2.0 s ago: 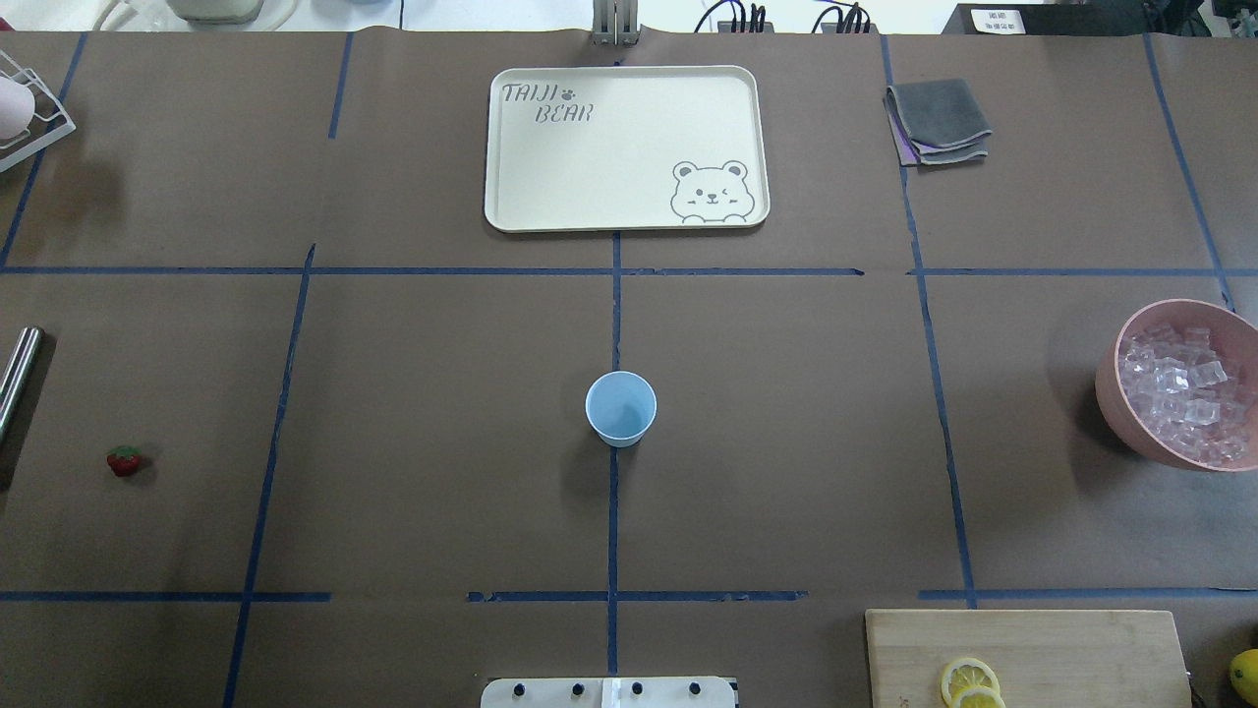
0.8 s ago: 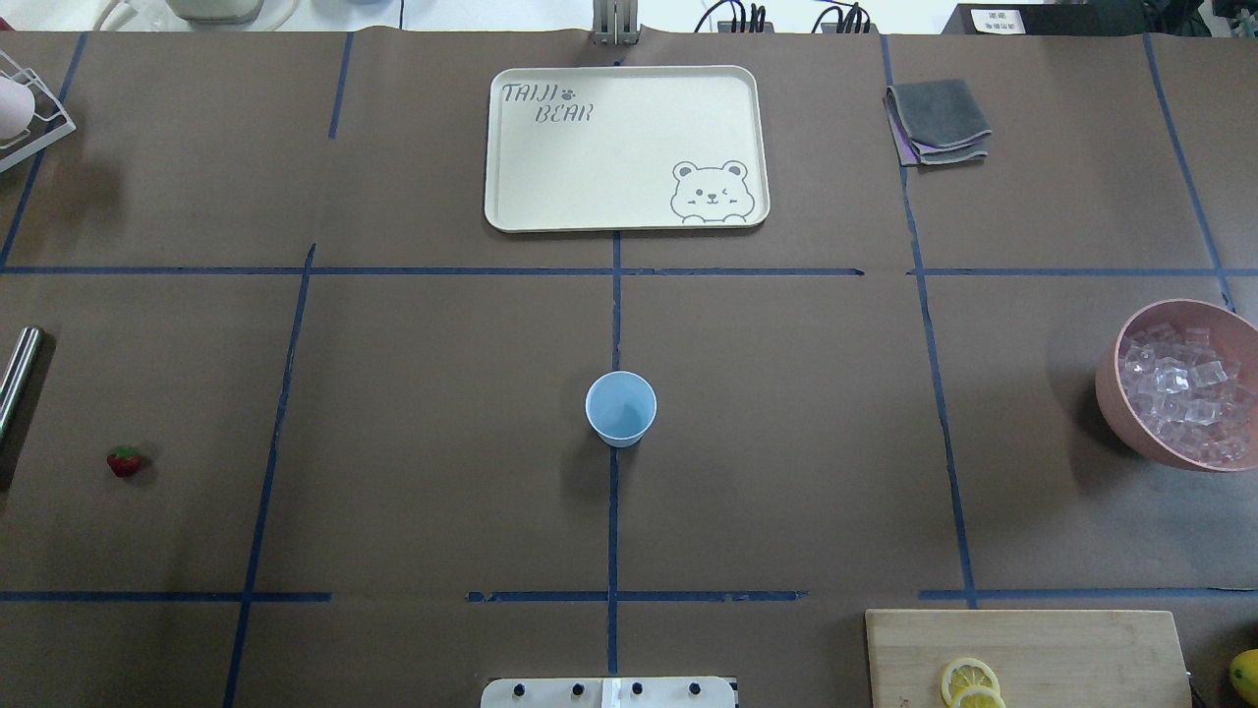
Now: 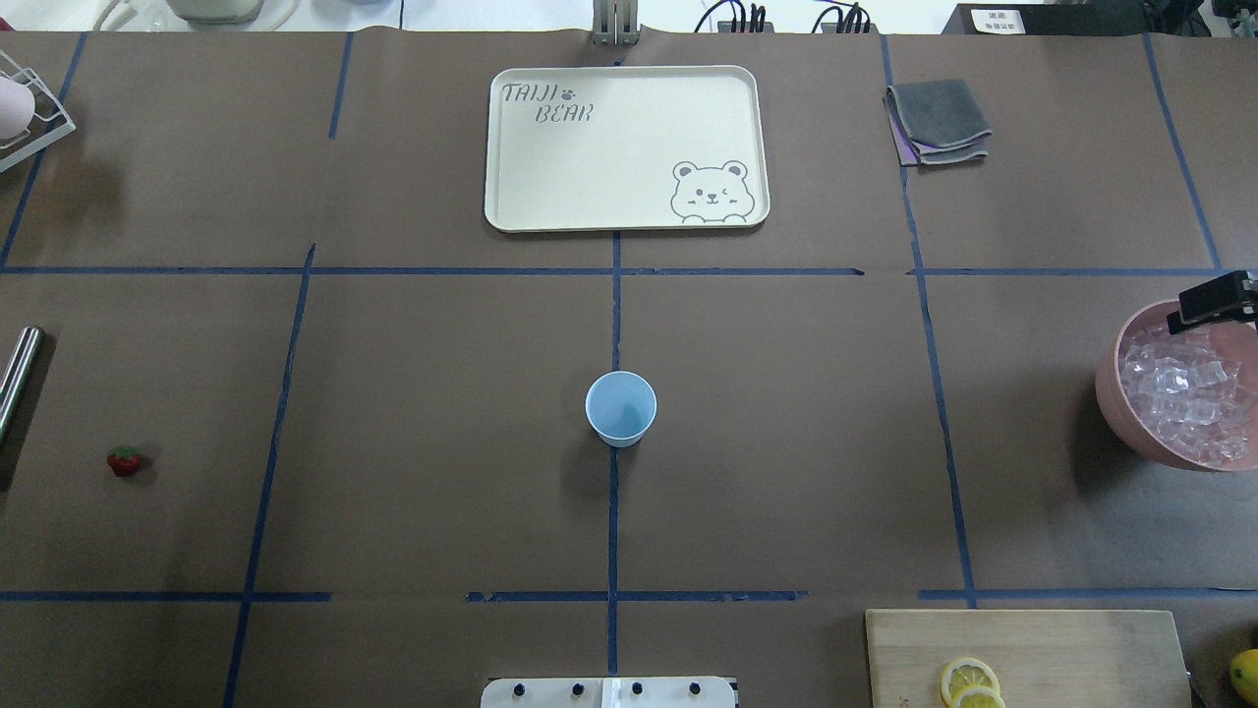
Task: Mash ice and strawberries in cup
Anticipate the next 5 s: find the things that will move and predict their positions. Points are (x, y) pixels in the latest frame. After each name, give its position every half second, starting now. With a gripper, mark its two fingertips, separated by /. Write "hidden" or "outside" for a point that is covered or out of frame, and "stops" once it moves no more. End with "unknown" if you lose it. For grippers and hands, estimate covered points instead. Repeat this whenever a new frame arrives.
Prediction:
first clear ice cube: (1173, 382) (1173, 382) (1173, 382) (1173, 382) (1173, 382) (1174, 382) (1175, 383) (1156, 365) (1092, 321) (887, 332) hidden
robot's right gripper: (1173, 325)/(1254, 330) (1143, 347)/(1218, 351) (1135, 360)/(1200, 362) (1138, 368)/(1196, 369) (1141, 373)/(1194, 374) (1143, 377)/(1190, 379) (1150, 380)/(1177, 380) (1141, 366)/(1159, 366) (1075, 312)/(1092, 312) (864, 318)/(882, 318) (683, 373)/(703, 374)

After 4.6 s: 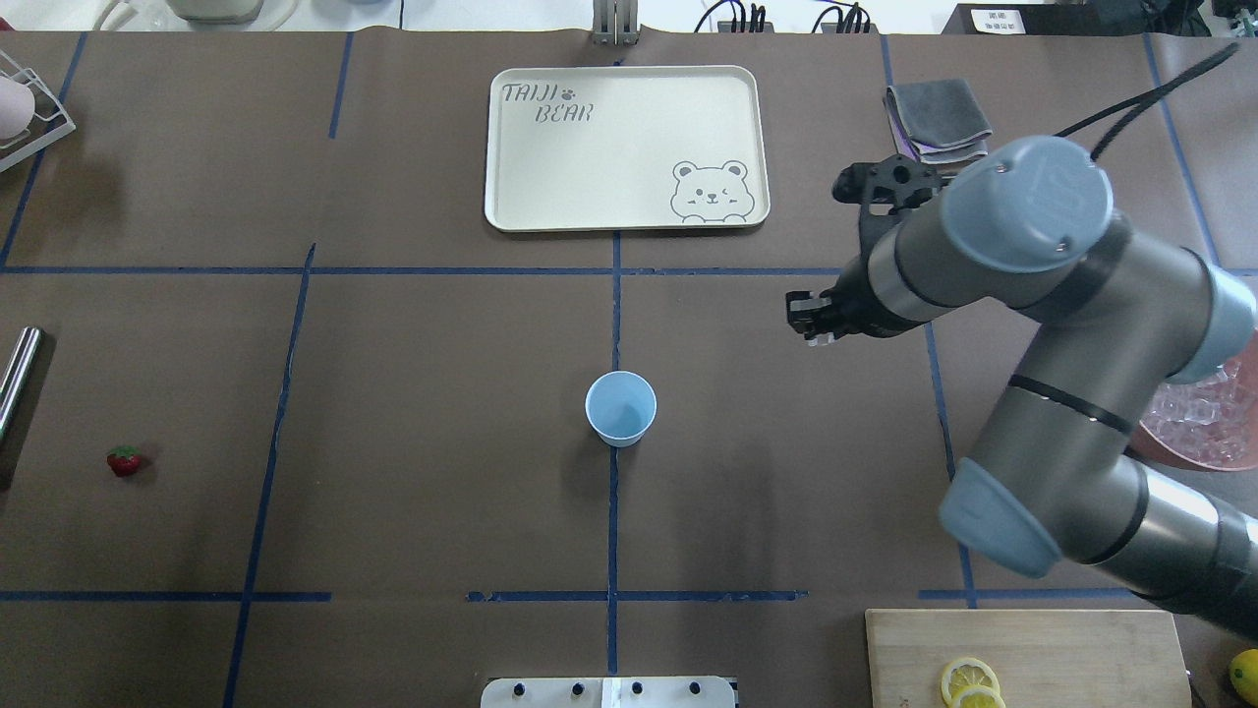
first clear ice cube: (820, 338) hidden hidden hidden hidden (625, 413) stops
robot's right gripper: (805, 331)/(823, 331) (648, 387)/(668, 389) (605, 405)/(626, 406) (588, 403)/(649, 408) (618, 365)/(697, 373) (803, 301)/(884, 298) (1046, 300)/(1127, 284) (1170, 362)/(1242, 341) (1186, 378)/(1248, 360) (1189, 383)/(1241, 368) (1190, 387)/(1229, 376)

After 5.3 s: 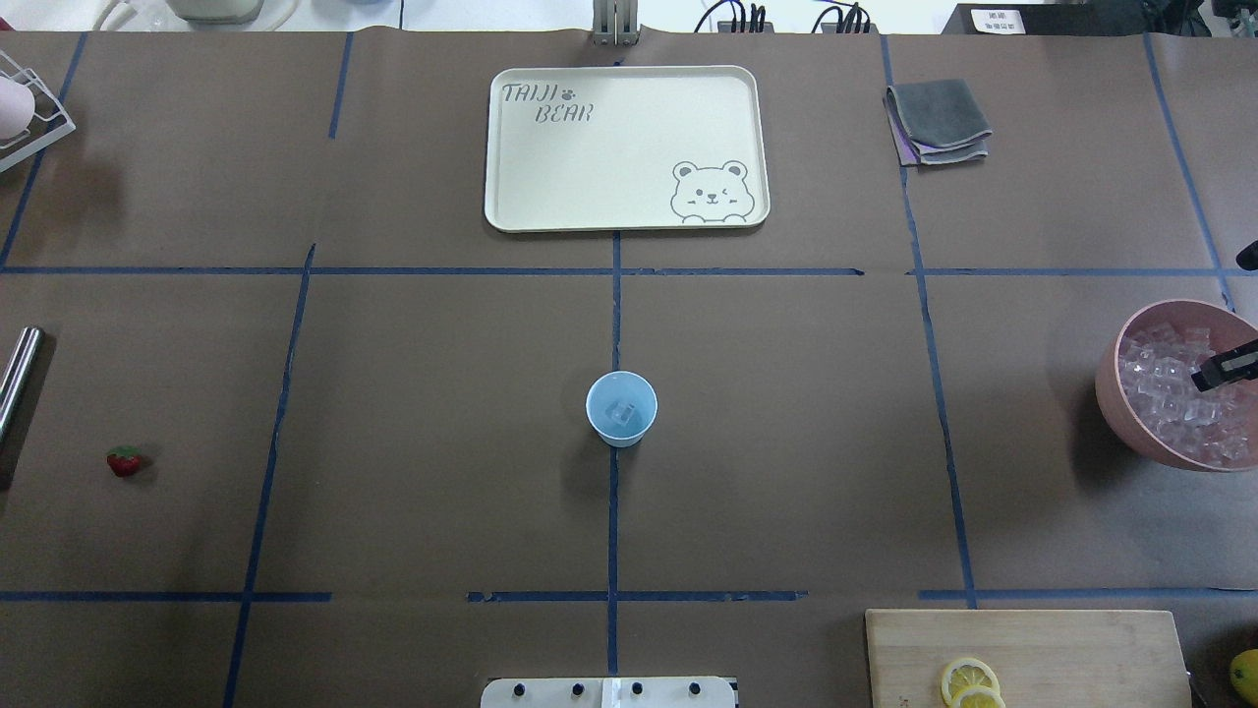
second clear ice cube: (1213, 389) (1181, 341) (1062, 259) (828, 304) (696, 350) hidden hidden hidden (613, 413) stops
robot's right gripper: (1196, 383)/(1214, 378) (1175, 335)/(1193, 330) (1041, 256)/(1062, 254) (812, 298)/(833, 299) (678, 344)/(700, 347) (606, 366)/(627, 370) (600, 394)/(636, 400) (575, 400)/(655, 412) (592, 372)/(672, 386) (767, 317)/(849, 321) (1042, 305)/(1124, 298)

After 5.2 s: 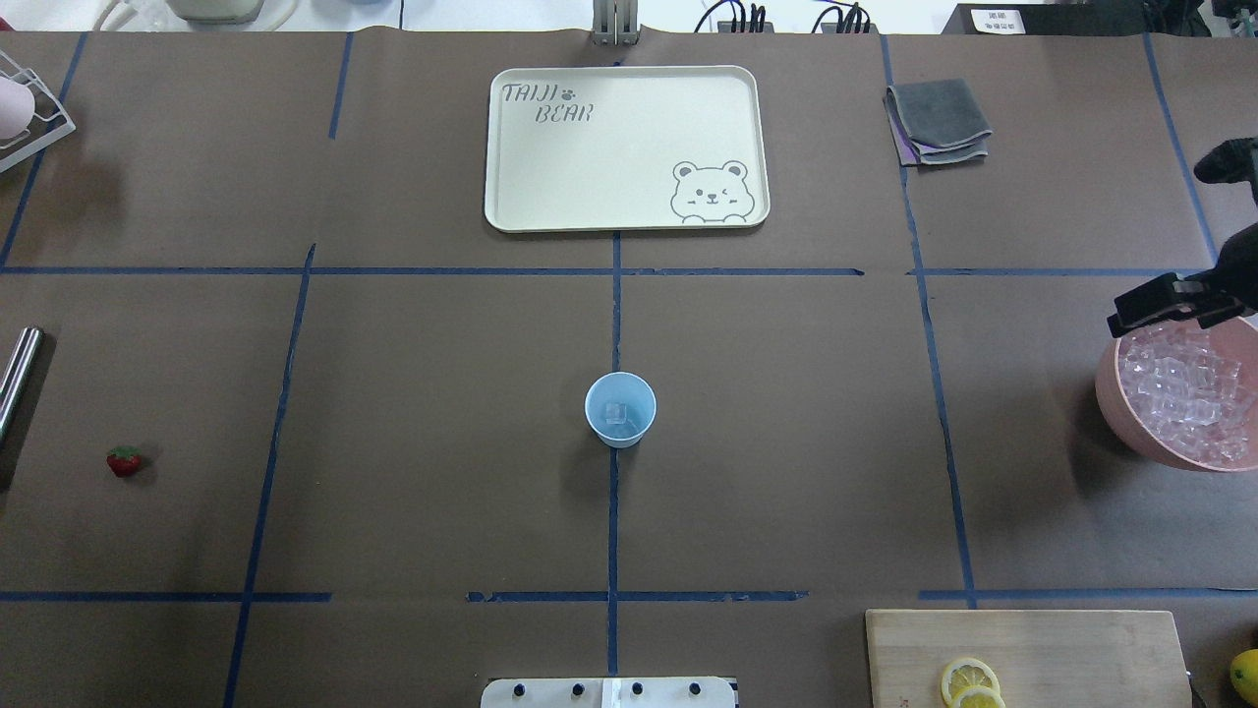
third clear ice cube: (1211, 429) (1211, 429) (1211, 429) (1211, 429) (1211, 429) (1132, 402) (1030, 367) (928, 332) hidden hidden hidden
robot's right gripper: (1114, 331)/(1195, 323) (1165, 366)/(1238, 367) (1174, 379)/(1234, 381) (1171, 407)/(1225, 406) (1180, 421)/(1228, 420) (1180, 414)/(1202, 413) (1096, 346)/(1119, 344) (906, 325)/(927, 322) (700, 352)/(724, 352) (607, 392)/(631, 393) (599, 419)/(630, 419)

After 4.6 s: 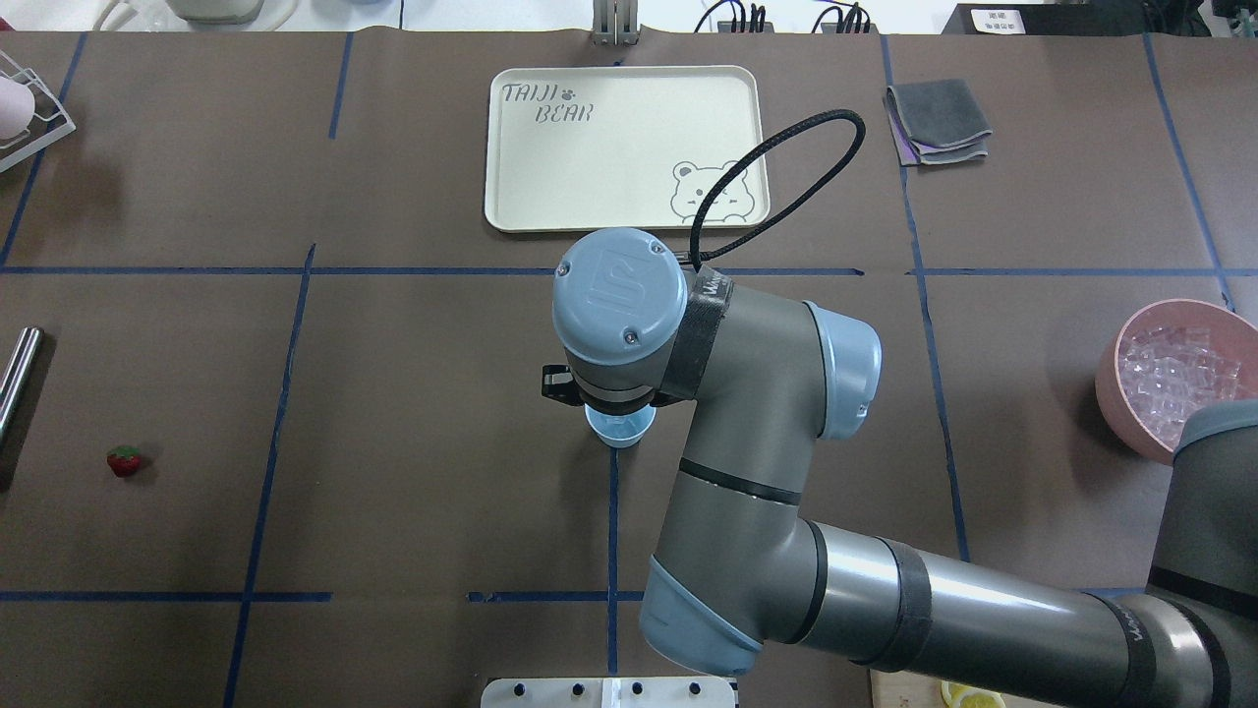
robot's left gripper: outside outside outside outside outside outside outside outside/(33, 345) (45, 399)/(112, 419) (74, 434)/(142, 454) (86, 450)/(154, 469)
robot's right gripper: (604, 402)/(627, 402) (592, 421)/(635, 420) (591, 371)/(675, 373) (772, 211)/(856, 209) (1079, 170)/(1154, 149) outside outside stops

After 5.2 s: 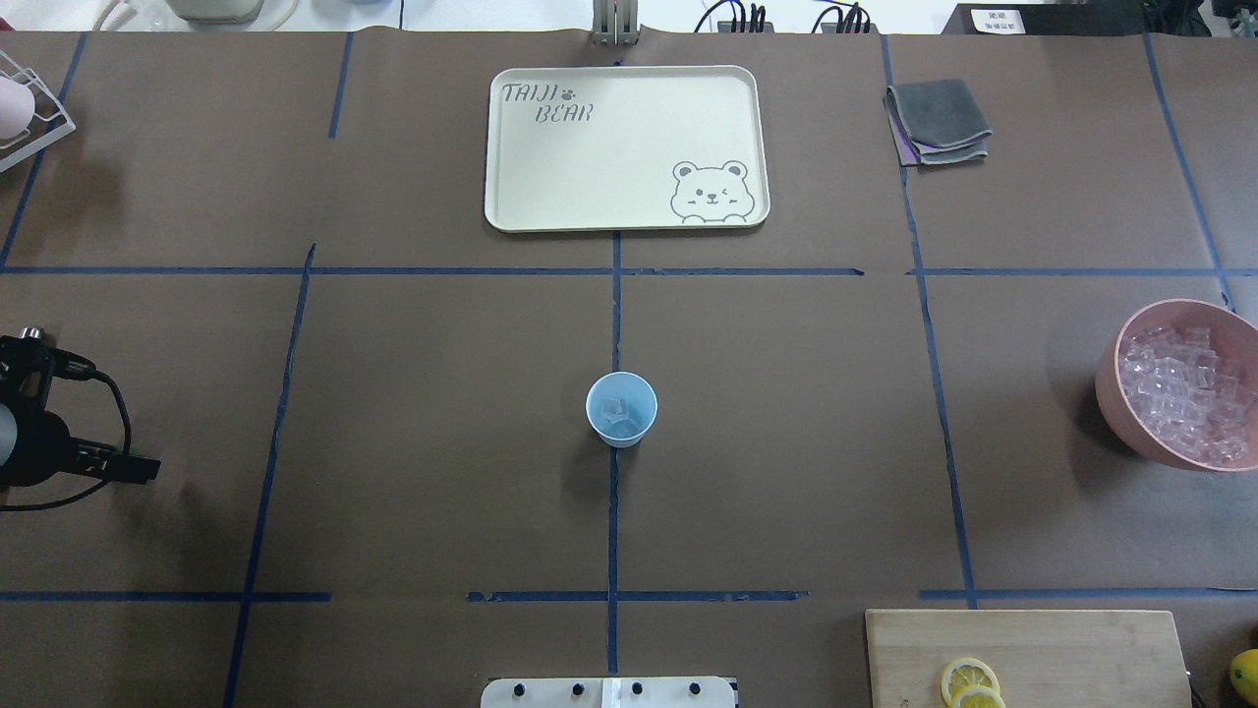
red strawberry: hidden hidden (126, 460) hidden (396, 404) (539, 388) (622, 398) (631, 407) stops
robot's left gripper: (89, 451)/(155, 470) (104, 455)/(151, 468) (129, 446)/(151, 453) (191, 413)/(215, 419) (377, 398)/(406, 399) (528, 384)/(557, 380) (610, 394)/(639, 389) (615, 398)/(652, 392) (582, 399)/(669, 388) (383, 355)/(472, 364) (44, 268)/(128, 297)

